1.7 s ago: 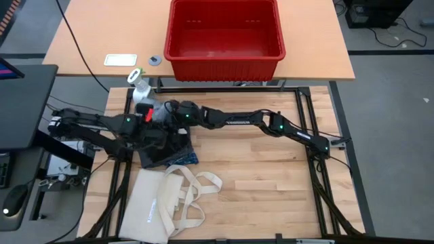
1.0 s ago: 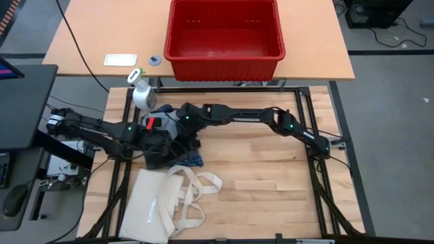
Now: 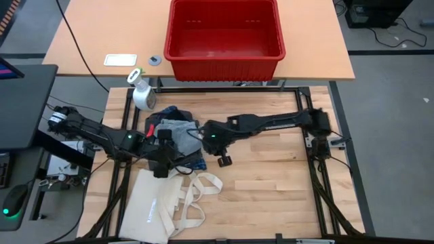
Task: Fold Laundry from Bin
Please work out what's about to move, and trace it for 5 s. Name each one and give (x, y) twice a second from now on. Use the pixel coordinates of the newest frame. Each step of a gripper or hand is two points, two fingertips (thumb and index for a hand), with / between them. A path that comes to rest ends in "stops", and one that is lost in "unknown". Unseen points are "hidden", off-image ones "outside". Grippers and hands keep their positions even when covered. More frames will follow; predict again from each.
light grey garment: (177, 137) (176, 137) (175, 138) (175, 138) (176, 138) (185, 136) (206, 132) (232, 127) (232, 127) (232, 127) (228, 127)
black garment: (174, 139) (174, 139) (174, 139) (174, 139) (174, 139) (180, 137) (200, 132) (225, 127) stops
blue plaid garment: (181, 141) (181, 141) (181, 141) (181, 141) (181, 141) (188, 138) (208, 135) (233, 134) stops
robot's left gripper: (177, 149)/(176, 160) (174, 127)/(176, 140) (174, 129)/(176, 138) (154, 133)/(157, 142) (142, 141)/(146, 149) (149, 141)/(152, 149) (177, 136)/(179, 144) (206, 124)/(207, 132) (195, 122)/(196, 131) (202, 123)/(202, 131) (212, 129)/(212, 137)
robot's right gripper: (209, 154)/(208, 151) (215, 162)/(214, 158) (214, 164)/(213, 161) (203, 147)/(203, 143) (199, 149)/(198, 145) (206, 153)/(205, 149) (233, 143)/(233, 138) (252, 134)/(252, 130) (261, 137)/(262, 135) (251, 134)/(252, 132) (238, 135)/(239, 132)

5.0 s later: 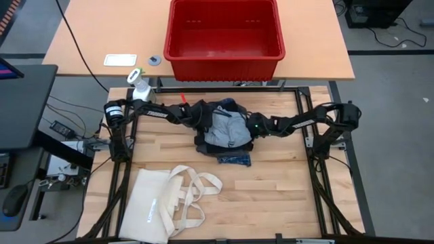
light grey garment: (228, 127) (229, 114) (230, 93) (235, 63) (230, 37) (224, 28) (218, 23) (214, 22) (216, 32) (219, 42) (222, 53)
black garment: (224, 128) (226, 119) (228, 100) (234, 69) (230, 44) (226, 36) (221, 31) (218, 29) (218, 40) (216, 48) (211, 49)
blue plaid garment: (232, 134) (234, 125) (235, 107) (241, 78) (240, 58) (235, 48) (231, 40) (227, 36) (227, 43) hidden hidden
red plastic bin: (224, 39) (224, 39) (224, 39) (226, 38) (226, 37) (226, 37) (226, 37) (226, 38) (225, 45) (224, 49) (224, 49)
hand on the left: outside outside outside outside (205, 235)/(202, 222) (203, 218)/(199, 206) (201, 196)/(194, 185) (198, 182)/(190, 171) (193, 192)/(189, 180) (186, 195)/(185, 182) (180, 197)/(179, 183)
hand on the right: outside outside outside outside (250, 235)/(262, 226) (243, 218)/(256, 209) (235, 196)/(248, 187) (230, 182)/(242, 171) (238, 195)/(244, 181) (247, 193)/(252, 179) (259, 190)/(262, 177)
robot's left gripper: (212, 129)/(212, 137) (218, 123)/(219, 130) (223, 102)/(223, 110) (231, 75)/(232, 83) (230, 52)/(231, 60) (219, 25)/(222, 32) (212, 18)/(216, 23) (209, 27)/(213, 32) (208, 49)/(211, 53) (204, 52)/(207, 57) (198, 55)/(200, 61)
robot's right gripper: (238, 135)/(239, 132) (233, 126)/(233, 124) (230, 106)/(231, 105) (234, 78)/(235, 76) (228, 55)/(228, 53) (218, 30)/(219, 28) (217, 23)/(217, 22) (216, 31)/(217, 30) (215, 53)/(215, 53) (224, 57)/(224, 56) (241, 60)/(242, 59)

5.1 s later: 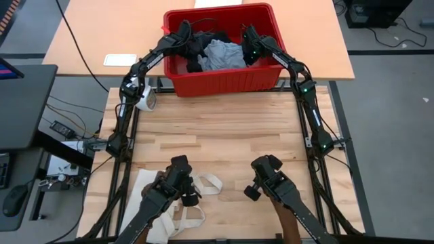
hand on the left: (178, 197)/(178, 183) (175, 201)/(172, 186) (168, 221)/(165, 209) (161, 241)/(157, 232) outside outside outside outside outside outside (9, 188)/(21, 187)
hand on the right: (262, 189)/(265, 176) (277, 188)/(281, 176) outside outside outside outside outside outside outside outside outside
robot's left gripper: (197, 55)/(199, 61) (185, 37)/(191, 47) (200, 32)/(203, 40) (195, 63)/(196, 67) (190, 105)/(191, 107) (181, 114)/(181, 115) (171, 118)/(172, 118) (173, 121)/(173, 122) stops
robot's right gripper: (245, 61)/(246, 60) (261, 44)/(263, 42) (251, 31)/(252, 30) (254, 57)/(254, 57) (261, 92)/(261, 92) (260, 114)/(261, 113) (263, 120)/(263, 119) stops

